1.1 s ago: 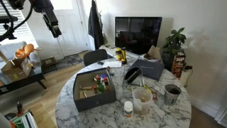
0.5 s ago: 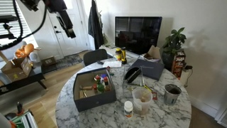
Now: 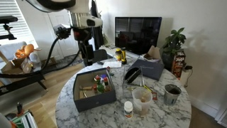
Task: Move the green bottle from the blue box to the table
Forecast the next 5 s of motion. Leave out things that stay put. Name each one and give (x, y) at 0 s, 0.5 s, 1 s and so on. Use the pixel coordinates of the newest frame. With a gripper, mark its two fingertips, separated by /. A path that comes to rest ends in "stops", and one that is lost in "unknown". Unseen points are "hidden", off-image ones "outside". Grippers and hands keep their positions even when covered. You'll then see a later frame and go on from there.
green glass bottle: (100, 88) (100, 88) (100, 88) (100, 88) (100, 88) (100, 88) (100, 88) (99, 87) (96, 83) (98, 66) (110, 56)
gripper: (91, 65)/(85, 59) (91, 68)/(85, 61) (89, 73)/(83, 69) (98, 77)/(92, 72) (99, 78)/(94, 72) (99, 81)/(95, 75) (100, 82)/(97, 78) (100, 82)/(99, 80) (96, 77)/(94, 76) (96, 54)/(94, 53) (110, 47)/(108, 46)

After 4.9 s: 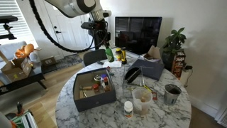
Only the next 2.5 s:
green glass bottle: (109, 54) (115, 64) (115, 68) (115, 73) (116, 76) (116, 76)
gripper: (108, 46)/(106, 45) (115, 58)/(113, 57) (116, 63)/(113, 62) (116, 68)/(113, 66) (116, 69)/(114, 68) (116, 63)/(109, 60)

